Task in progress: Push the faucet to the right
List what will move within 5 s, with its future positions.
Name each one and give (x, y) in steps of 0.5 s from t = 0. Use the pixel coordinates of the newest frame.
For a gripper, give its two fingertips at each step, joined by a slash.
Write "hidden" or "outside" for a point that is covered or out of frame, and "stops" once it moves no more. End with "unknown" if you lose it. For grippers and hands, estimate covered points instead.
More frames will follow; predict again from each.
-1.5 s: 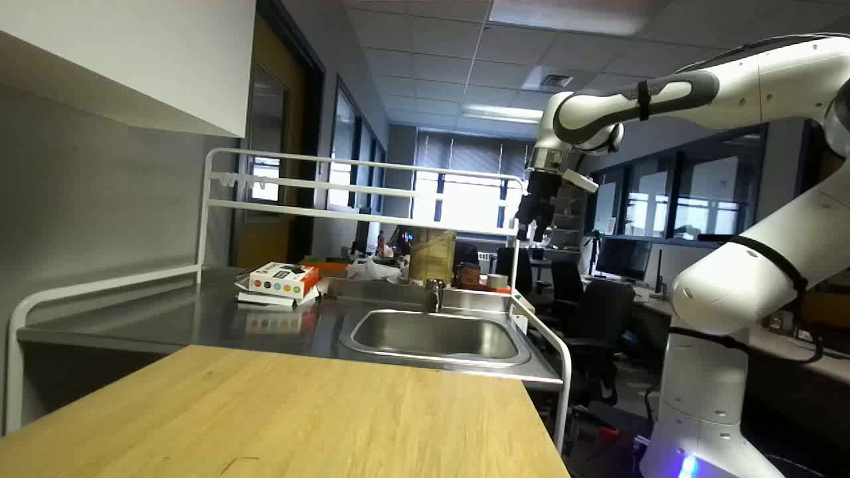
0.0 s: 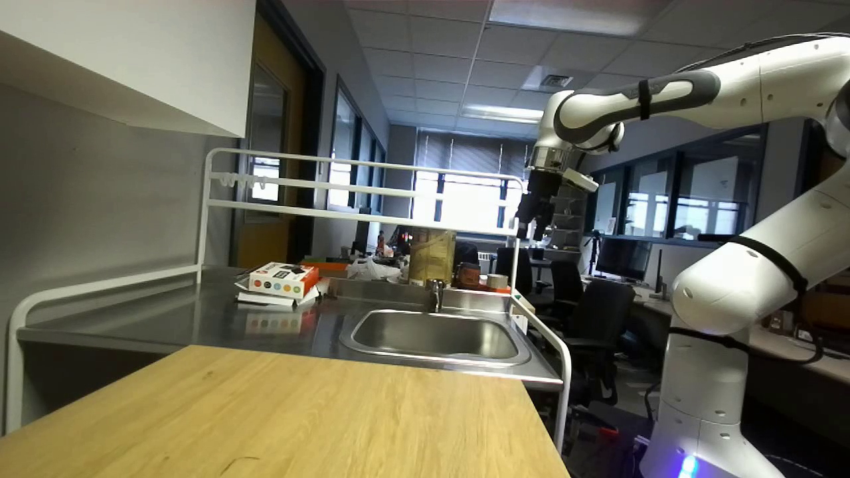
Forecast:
gripper: (537, 240)/(521, 238) (529, 245)/(511, 244) (499, 247)/(474, 245) (466, 249)/(437, 244) (450, 258)/(419, 254) (445, 271)/(414, 271) (447, 284)/(416, 285) (439, 290)/(425, 291) (437, 291)/(427, 291) (439, 294)/(429, 294) (450, 302)/(440, 303)

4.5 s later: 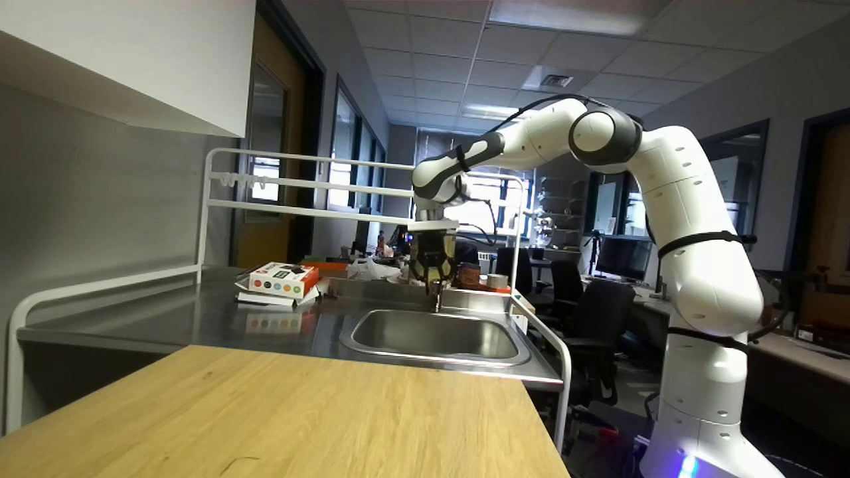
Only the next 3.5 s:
chrome faucet: (436, 291) (441, 291) (445, 291) (448, 291) stops
gripper: (439, 294)/(429, 294) (451, 303)/(442, 304) (462, 308)/(452, 308) (468, 309)/(458, 309) (473, 309)/(463, 309) (477, 309)/(467, 309) stops

